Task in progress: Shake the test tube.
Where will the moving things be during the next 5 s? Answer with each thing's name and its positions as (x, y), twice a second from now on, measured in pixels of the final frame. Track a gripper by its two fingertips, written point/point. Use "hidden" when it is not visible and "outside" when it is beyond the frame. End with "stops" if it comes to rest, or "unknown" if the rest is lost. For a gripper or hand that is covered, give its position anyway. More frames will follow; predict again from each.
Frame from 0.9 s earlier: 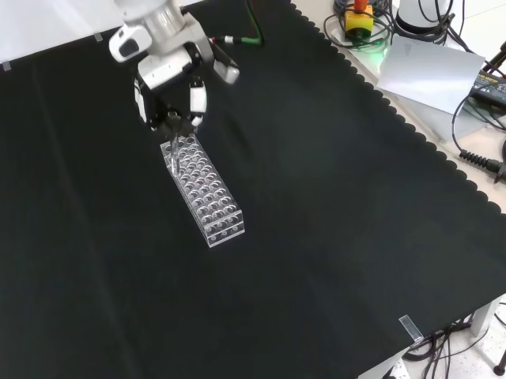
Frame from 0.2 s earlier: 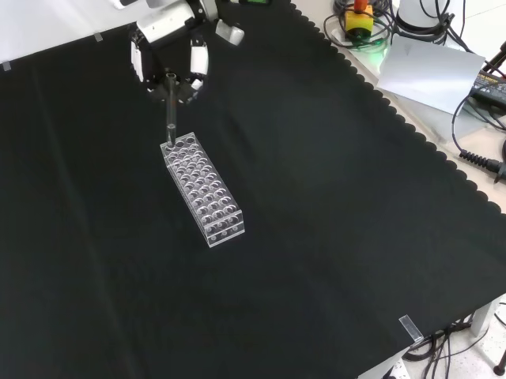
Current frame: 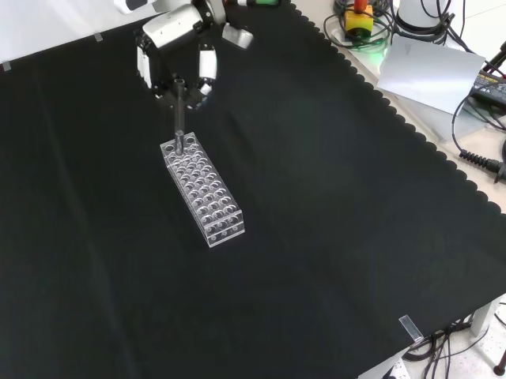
clear glass test tube: (179, 118) (195, 122) (179, 88) (158, 35) (166, 63) (192, 108) (189, 101) (167, 64) (163, 46) (182, 84) (193, 107)
robot gripper: (173, 105)/(187, 102) (188, 108)/(202, 106) (172, 74)/(186, 73) (153, 24)/(165, 22) (161, 50)/(173, 48) (187, 96)/(200, 94) (183, 89)/(197, 87) (162, 52)/(175, 50) (158, 35)/(171, 34) (176, 72)/(189, 71) (187, 95)/(201, 94)

